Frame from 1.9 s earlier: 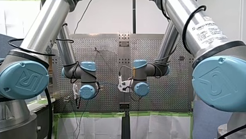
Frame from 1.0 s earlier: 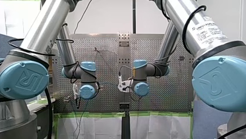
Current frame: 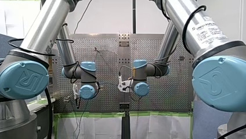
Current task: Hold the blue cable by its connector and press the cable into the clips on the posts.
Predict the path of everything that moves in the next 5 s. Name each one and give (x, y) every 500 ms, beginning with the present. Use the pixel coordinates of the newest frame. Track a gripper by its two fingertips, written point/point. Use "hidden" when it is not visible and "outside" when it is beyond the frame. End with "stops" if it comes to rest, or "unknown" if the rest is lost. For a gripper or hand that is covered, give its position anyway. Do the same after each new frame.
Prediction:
blue cable: (88, 104) (88, 104) (87, 104) (85, 105) (84, 107) (85, 109) (85, 109) (84, 105) (81, 100) (78, 95) (76, 90)
left gripper: (101, 85)/(101, 88) (101, 85)/(101, 88) (101, 86)/(101, 89) (100, 89)/(100, 92) (99, 93)/(98, 96) (99, 93)/(98, 96) (99, 93)/(99, 96) (99, 88)/(99, 91) (96, 79)/(96, 82) (93, 68)/(93, 71) (92, 56)/(91, 58)
right gripper: (132, 84)/(132, 87) (132, 84)/(132, 87) (132, 84)/(132, 87) (132, 84)/(132, 87) (131, 86)/(131, 88) (130, 92)/(130, 94) (129, 94)/(129, 97) (126, 82)/(126, 85) (124, 74)/(124, 76) (122, 67)/(122, 69) (119, 62)/(119, 64)

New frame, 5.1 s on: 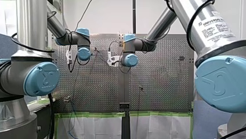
left gripper: (92, 53)/(91, 56) (92, 44)/(91, 46) (90, 46)/(89, 49) (91, 46)/(91, 49) (92, 46)/(92, 48) (93, 46)/(93, 48) (93, 46)/(93, 49) (93, 47)/(93, 49) (94, 47)/(93, 49) (94, 48)/(93, 50) (91, 46)/(91, 48)
right gripper: (118, 61)/(118, 63) (117, 57)/(117, 59) (118, 56)/(118, 58) (119, 55)/(119, 57) (119, 53)/(119, 56) stops

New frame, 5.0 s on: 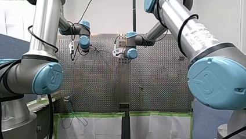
blue cable: (76, 84) (76, 83) (77, 83) (76, 84) (78, 86) (78, 86) (82, 87) (86, 87) stops
left gripper: (91, 46)/(91, 48) (91, 46)/(91, 49) (91, 47)/(91, 50) (91, 48)/(91, 51) (92, 49)/(91, 51) (91, 50)/(91, 52) (93, 49)/(92, 51) (95, 48)/(94, 50) (96, 49)/(95, 51) stops

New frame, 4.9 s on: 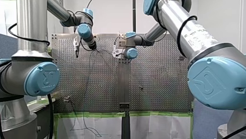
left gripper: (96, 49)/(96, 51) (100, 48)/(99, 50) (103, 50)/(102, 52) (106, 49)/(105, 52) (107, 49)/(106, 51) (106, 49)/(105, 51) (106, 48)/(105, 51) (106, 48)/(105, 51) (106, 48)/(106, 51) (109, 52)/(108, 55) (111, 58)/(110, 61)
right gripper: (120, 54)/(120, 56) (120, 54)/(120, 56) (120, 54)/(120, 56) (120, 54)/(120, 56) (120, 54)/(120, 56) (120, 54)/(120, 57) (120, 55)/(120, 57) (120, 55)/(120, 58) (121, 56)/(121, 58) (123, 61)/(123, 63) (127, 65)/(127, 68)

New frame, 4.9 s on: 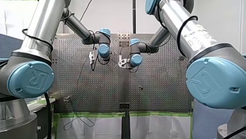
blue cable: (84, 85) (86, 85) (87, 85) (88, 84) (90, 84) (92, 84) (93, 84) (94, 84) (95, 84) stops
left gripper: (110, 57)/(110, 60) (114, 63)/(113, 65) (119, 69)/(118, 71) (124, 74)/(124, 76) (129, 79)/(128, 82) (132, 84)/(132, 86) (136, 88)/(135, 90) (140, 88)/(139, 91) (143, 89)/(142, 91) (144, 86)/(143, 88) (143, 86)/(143, 88)
right gripper: (126, 65)/(126, 67) (130, 69)/(130, 71) (135, 73)/(135, 76) (140, 78)/(140, 81) (143, 83)/(143, 85) (146, 84)/(146, 87) (148, 86)/(148, 88) (151, 87)/(151, 89) (155, 87)/(155, 90) (158, 87)/(158, 89) (161, 86)/(161, 89)

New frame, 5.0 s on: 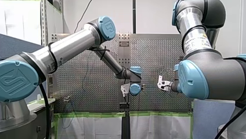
left gripper: (143, 86)/(143, 88) (145, 86)/(144, 88) (145, 88)/(144, 90) (143, 89)/(142, 91) (141, 88)/(140, 90) (140, 88)/(139, 90) (139, 86)/(139, 89) (138, 85)/(137, 88) stops

